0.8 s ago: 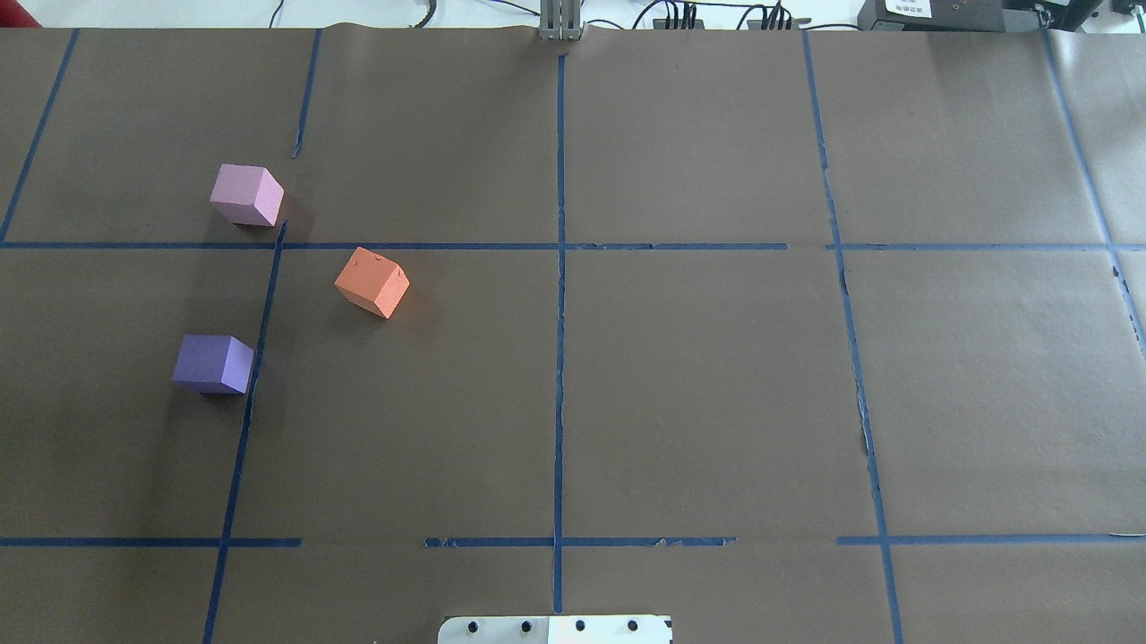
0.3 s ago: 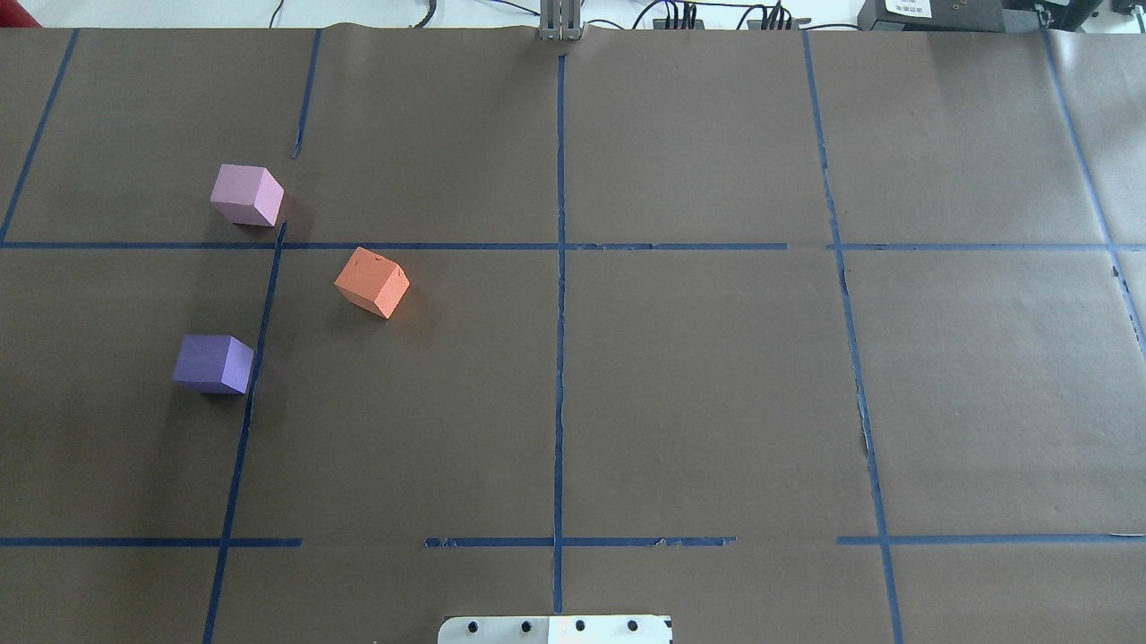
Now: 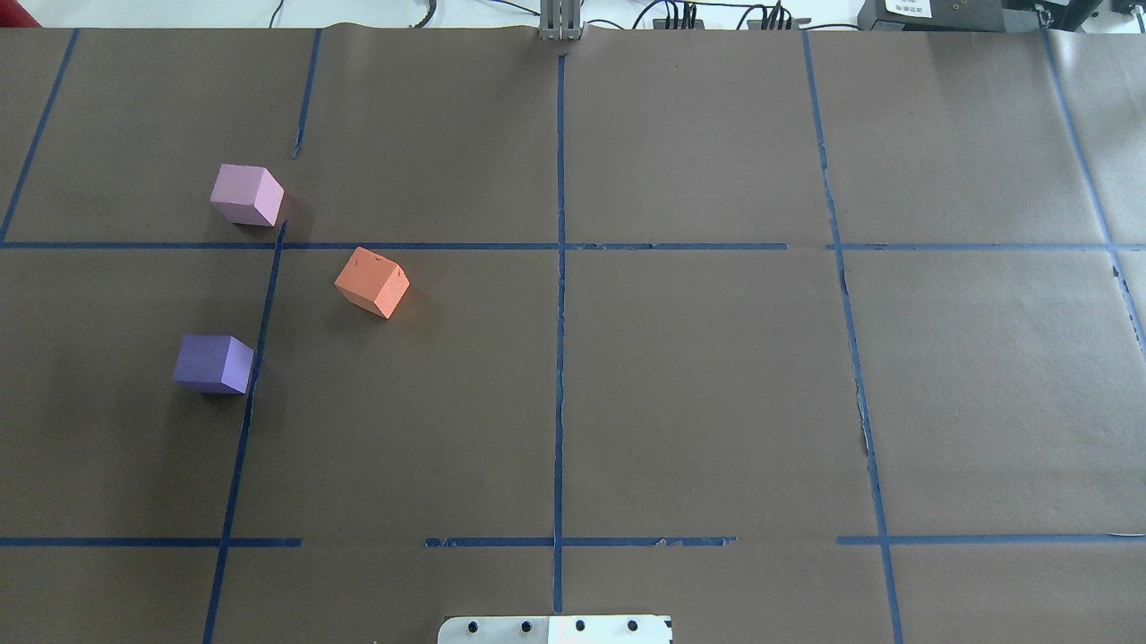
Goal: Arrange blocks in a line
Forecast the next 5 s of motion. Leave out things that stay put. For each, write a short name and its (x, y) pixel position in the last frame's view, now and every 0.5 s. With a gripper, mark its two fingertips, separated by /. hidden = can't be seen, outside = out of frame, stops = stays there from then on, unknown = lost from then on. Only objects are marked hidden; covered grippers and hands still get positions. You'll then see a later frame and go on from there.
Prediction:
orange cube: (371, 283) (371, 283) (371, 283) (371, 283) (371, 283) (364, 279) (331, 265) (264, 267) (230, 273) stops
robot's left gripper: outside outside/(9, 186) (229, 176)/(282, 203) (331, 235)/(386, 258) (343, 262)/(400, 281) (353, 286)/(404, 302) (311, 268)/(348, 276) (215, 273)/(255, 274) (211, 277)/(253, 278) (180, 255)/(245, 255) (37, 159)/(113, 164)

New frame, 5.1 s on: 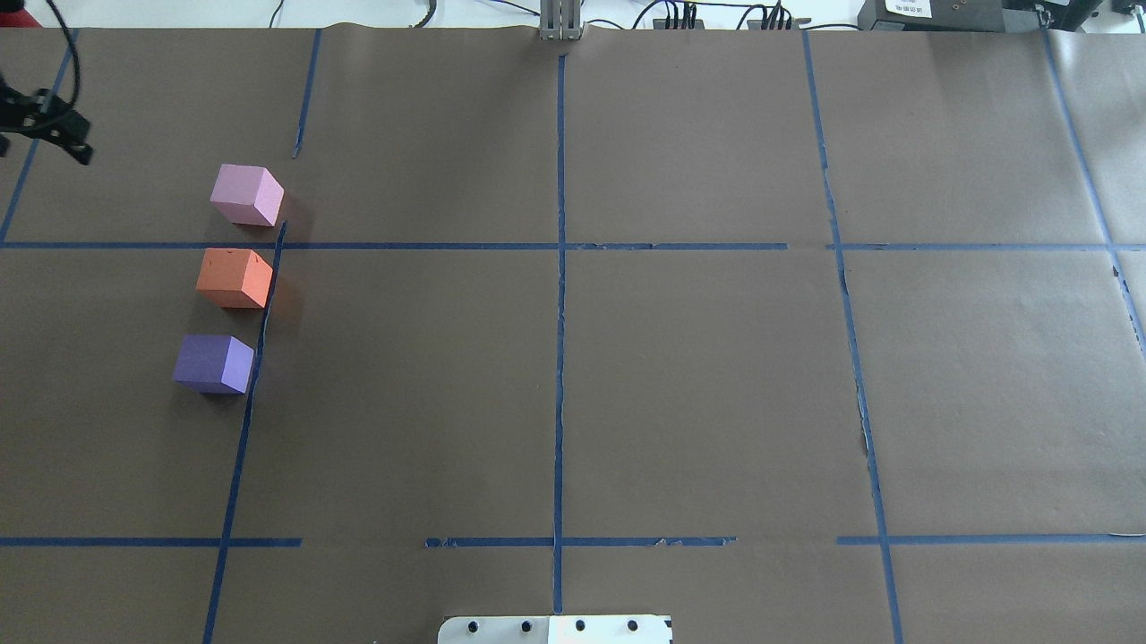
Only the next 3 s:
robot's left gripper: (9, 153)/(85, 161) outside outside outside outside outside outside

